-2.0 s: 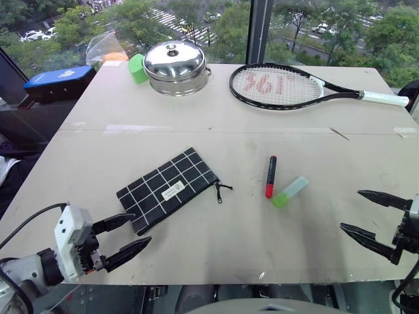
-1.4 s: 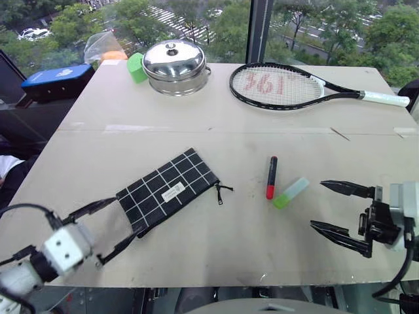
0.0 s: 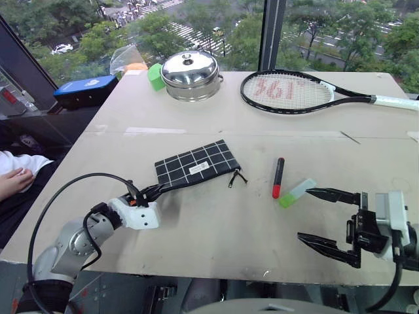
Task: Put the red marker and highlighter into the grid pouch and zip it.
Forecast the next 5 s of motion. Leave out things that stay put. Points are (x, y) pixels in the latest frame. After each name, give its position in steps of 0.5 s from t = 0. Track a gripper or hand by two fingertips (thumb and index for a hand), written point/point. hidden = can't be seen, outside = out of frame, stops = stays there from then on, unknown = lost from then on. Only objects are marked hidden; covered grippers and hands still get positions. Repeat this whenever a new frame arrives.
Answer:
black grid pouch: (198, 166) (208, 160) (219, 149) (224, 151) (230, 154) (229, 153) (236, 148) (241, 147) (246, 146) (260, 151) (264, 148)
left gripper: (164, 184)/(165, 188) (174, 168)/(183, 185) (190, 164)/(191, 168) (198, 168)/(199, 170) (201, 169)/(201, 171) (201, 169)/(202, 171) (209, 159)/(210, 162) (214, 163)/(215, 166) (220, 164)/(221, 167) (227, 161)/(227, 164) (229, 157)/(230, 160)
right gripper: (305, 190)/(297, 234) (303, 188)/(292, 229) (298, 181)/(283, 217) (281, 162)/(263, 181) (270, 159)/(263, 164) (273, 158)/(270, 164) (264, 153)/(262, 156) (260, 152)/(258, 155) (246, 153)/(244, 156) (226, 160)/(225, 163) (225, 160)/(224, 163)
human hand: (22, 169)/(32, 173) (20, 161)/(29, 167) (14, 165)/(22, 170) (2, 171)/(6, 176) stops

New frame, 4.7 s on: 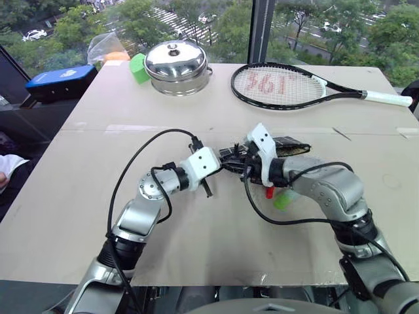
black grid pouch: (264, 148) (263, 148) (262, 148) (251, 143) (235, 136) (232, 136) (236, 138) (239, 140) (245, 144) (249, 148) (249, 148)
red and black marker: (271, 177) (271, 177) (271, 177) (271, 177) (271, 177) (275, 159) (264, 143) (250, 140) (252, 142) (256, 145) (257, 145)
green highlighter: (290, 193) (290, 193) (290, 193) (290, 193) (290, 193) (298, 198) (299, 199) (302, 201) (302, 201) (296, 195) (289, 176)
left gripper: (229, 158)/(230, 161) (229, 157)/(230, 159) (229, 155)/(229, 158) (221, 150)/(222, 153) (210, 145)/(210, 148) (208, 147)/(209, 149) (211, 151)/(212, 153) (213, 155)/(213, 157) stops
right gripper: (223, 162)/(222, 165) (226, 159)/(225, 162) (228, 156)/(228, 159) (245, 162)/(240, 165) (268, 174)/(256, 178) (270, 156)/(265, 159) (256, 141)/(256, 145) (251, 135)/(252, 144) (287, 173)/(275, 180) (298, 194)/(287, 198) (291, 176)/(286, 180)

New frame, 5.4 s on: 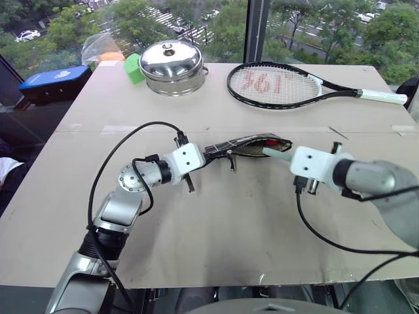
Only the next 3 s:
black grid pouch: (249, 147) (251, 143) (255, 147) (257, 146) (259, 149) (262, 156) (264, 160)
green highlighter: (285, 157) (257, 148) (258, 147) hidden hidden hidden hidden
left gripper: (215, 155)/(215, 158) (220, 158)/(221, 161) (221, 155)/(221, 158) (221, 154)/(222, 156) (214, 158)/(217, 167) (202, 166)/(210, 185) (185, 179)/(195, 202)
right gripper: (285, 155)/(284, 161) (251, 144)/(244, 154) (252, 157)/(245, 166) (236, 156)/(232, 159) (267, 157)/(259, 165) (323, 170)/(304, 187) (374, 183)/(348, 207)

